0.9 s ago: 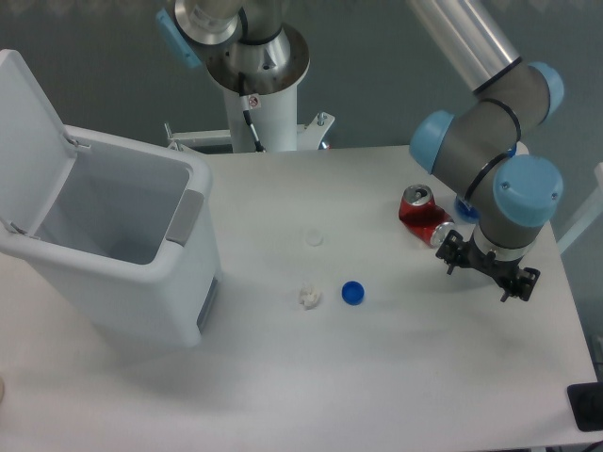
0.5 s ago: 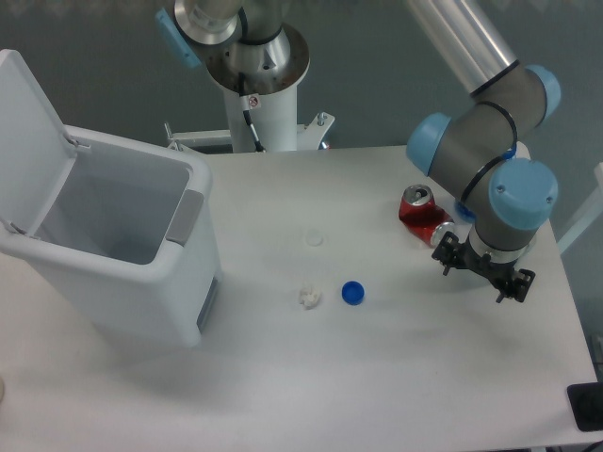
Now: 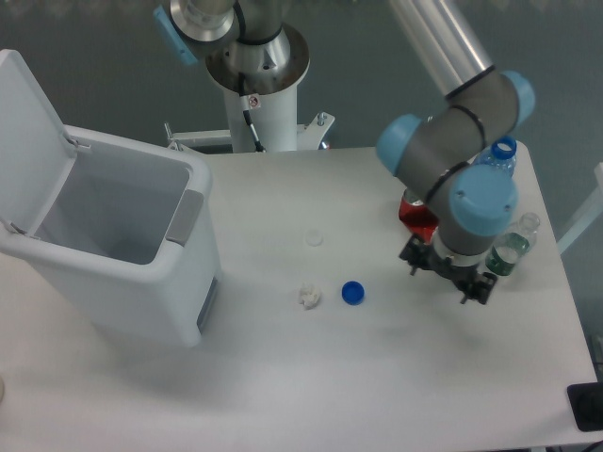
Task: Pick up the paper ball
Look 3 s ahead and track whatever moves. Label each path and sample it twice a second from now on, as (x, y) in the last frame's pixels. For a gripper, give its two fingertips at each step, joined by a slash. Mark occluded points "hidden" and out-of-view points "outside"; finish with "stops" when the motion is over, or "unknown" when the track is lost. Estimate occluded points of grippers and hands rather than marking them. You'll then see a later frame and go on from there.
white crumpled paper ball: (310, 297) (310, 297) (310, 297) (310, 297) (310, 297) (347, 299) (401, 295)
gripper: (466, 299)/(420, 273) (396, 305)/(351, 281) (339, 293)/(302, 267) (328, 301)/(296, 277) (313, 291)/(312, 290) (347, 291)/(347, 291) (408, 291)/(408, 291)

